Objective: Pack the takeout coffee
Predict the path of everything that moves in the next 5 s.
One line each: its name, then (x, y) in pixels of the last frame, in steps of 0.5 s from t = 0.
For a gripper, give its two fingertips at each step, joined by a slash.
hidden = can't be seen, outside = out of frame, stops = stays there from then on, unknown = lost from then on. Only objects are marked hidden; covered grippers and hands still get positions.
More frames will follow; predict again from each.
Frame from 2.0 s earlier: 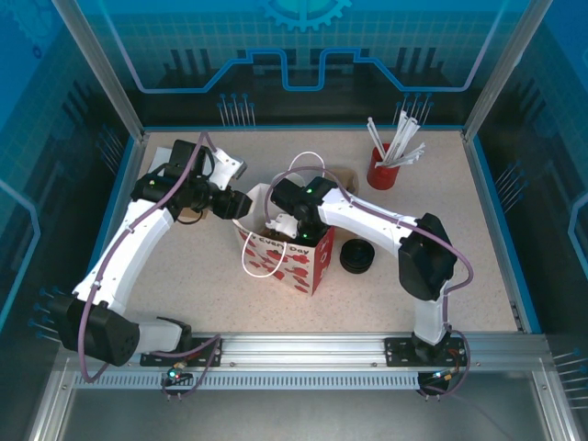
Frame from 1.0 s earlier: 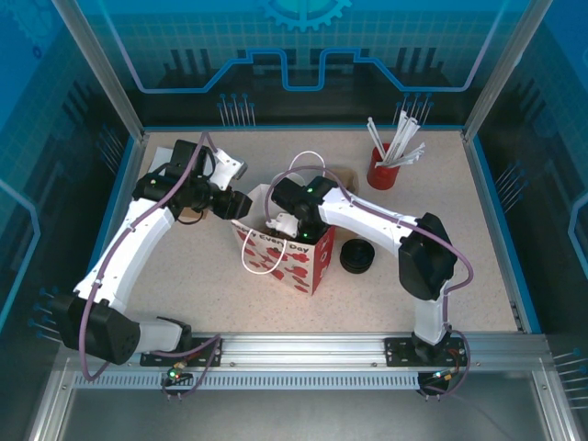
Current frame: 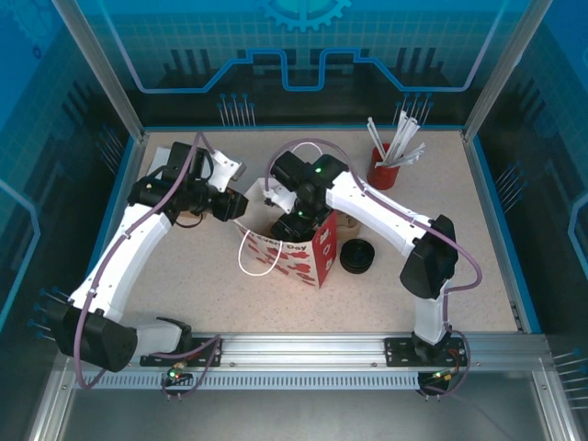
white wrapped straw: (379, 145) (379, 145) hidden hidden hidden hidden hidden hidden (381, 147) (381, 164) (345, 184)
robot's left gripper: (239, 201)/(246, 205) (237, 201)/(250, 207) (233, 188)/(252, 194) (209, 191)/(237, 197) (196, 204)/(230, 209) (196, 204)/(229, 209) stops
robot's right gripper: (282, 247)/(304, 224) (274, 231)/(300, 210) (291, 197)/(319, 179) (353, 173)/(387, 160) (364, 176)/(397, 167) (360, 170)/(389, 163) (373, 165)/(381, 163) (385, 164)/(386, 164) (397, 162)/(398, 162) (398, 168)/(399, 168) (382, 187)/(382, 187)

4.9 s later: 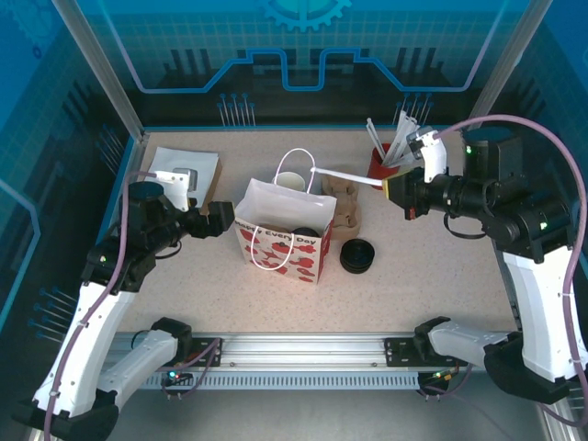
white wrapped straw: (351, 177) (322, 212) (306, 212) (294, 213) (286, 214) (277, 216) (273, 223) (272, 228) hidden hidden hidden
robot's right gripper: (385, 183)/(385, 183) (360, 211)/(360, 211) (335, 205)/(335, 205) (316, 201)/(316, 201) (298, 200)/(299, 200) (287, 207)/(287, 207) (279, 215)/(279, 215) (276, 220)/(278, 218) (274, 218)/(283, 207) (289, 199)/(304, 184) (321, 199)/(351, 175)

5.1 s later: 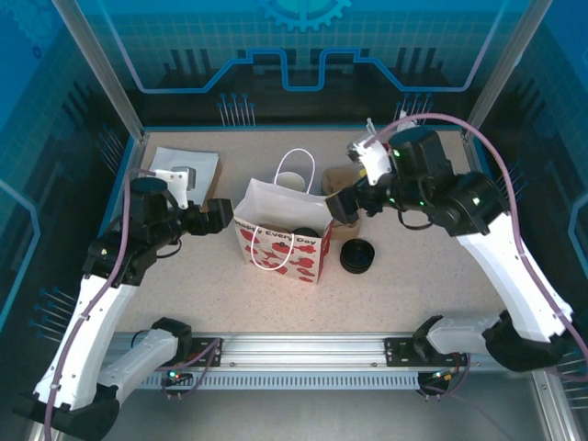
white paper napkin: (181, 177) (181, 177) (181, 177) (181, 177) (183, 177) (183, 177) (183, 177) (183, 177) (185, 171) (193, 166) (199, 152)
robot's left gripper: (194, 203)/(228, 204) (187, 198)/(223, 197) (176, 191)/(208, 188) (182, 199)/(206, 201) (194, 197)/(212, 203) (196, 201)/(206, 205) (200, 203)/(204, 204) (200, 202)/(202, 203) (196, 192)/(197, 192) (168, 151)/(168, 151) (177, 111)/(178, 111)
robot's right gripper: (330, 199)/(360, 176) (363, 202)/(398, 189) (369, 196)/(405, 188) (375, 196)/(412, 189) (377, 200)/(413, 194) (378, 202)/(414, 195) (378, 202)/(414, 195) (377, 203)/(414, 196) (377, 203)/(413, 196) (376, 202)/(412, 195) (364, 187)/(399, 172)

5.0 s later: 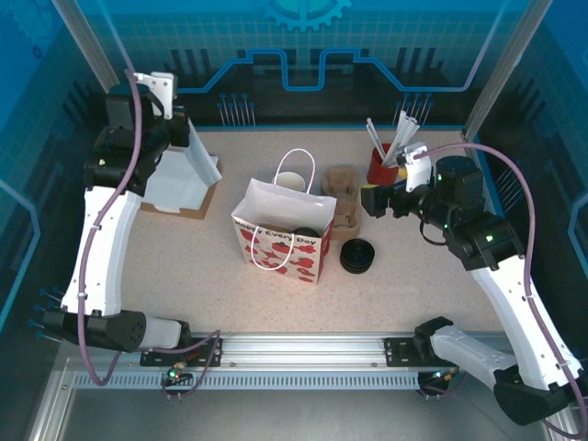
white paper napkin: (199, 152) (241, 130) (268, 148) (273, 157) (268, 159) (267, 160) (268, 161) (265, 165) (263, 171) (270, 170) (284, 176)
robot's left gripper: (176, 112)/(178, 112) (218, 88)/(219, 88) (255, 103)/(256, 104) (264, 112)/(264, 113) (267, 113)/(267, 113) (268, 112)/(268, 112) (271, 115)/(271, 115) (276, 117)/(276, 118) (277, 113)/(277, 114) (275, 109)/(276, 111) (231, 124)/(252, 146)
robot's right gripper: (365, 187)/(399, 173) (330, 180)/(356, 146) (290, 168)/(310, 122) (277, 155)/(297, 109) (265, 160)/(280, 118) (263, 163)/(277, 128) (268, 156)/(285, 115) (263, 156)/(278, 120) (260, 160)/(267, 141) (272, 157)/(272, 157) (287, 158)/(288, 157)

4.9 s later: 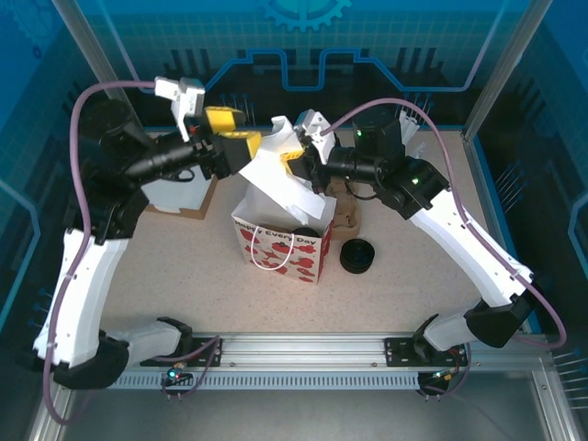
white paper napkin: (283, 174) (286, 185) (289, 197) (288, 205) (285, 209) (287, 216) (292, 219) (296, 220) stops
robot's left gripper: (244, 116)/(260, 134) (185, 185)/(219, 195) (178, 230)/(213, 231) (173, 232)/(209, 233) (173, 232)/(209, 233) (173, 232)/(209, 233) (173, 232)/(209, 233) (173, 232)/(209, 233) (174, 232)/(210, 233) (175, 231)/(211, 232) (175, 225)/(212, 224)
robot's right gripper: (284, 158)/(284, 157) (288, 172)/(289, 171) (282, 188)/(282, 187) (276, 195)/(276, 194) (277, 207)/(277, 206) (278, 224)/(277, 223) (284, 230)/(284, 230) (285, 229)/(285, 229) (283, 229)/(282, 217) (283, 225)/(282, 201) (305, 199)/(313, 161)

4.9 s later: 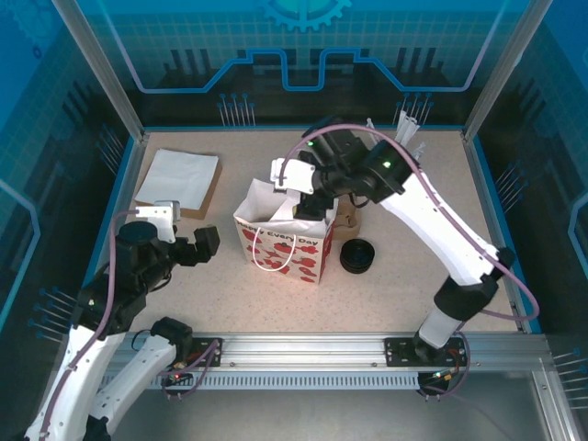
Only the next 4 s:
robot's left gripper: (177, 227)/(213, 228) (168, 217)/(205, 213) (172, 217)/(209, 212) (173, 216)/(209, 211) (171, 228)/(203, 218) (177, 227)/(209, 218) (175, 226)/(207, 219) (178, 218)/(210, 213) (187, 209)/(218, 207)
robot's right gripper: (297, 208)/(300, 173) (344, 184)/(372, 149) (398, 191)/(437, 176) (412, 208)/(450, 206) (399, 226)/(432, 225) (390, 220)/(421, 218) (378, 209)/(408, 203) stops

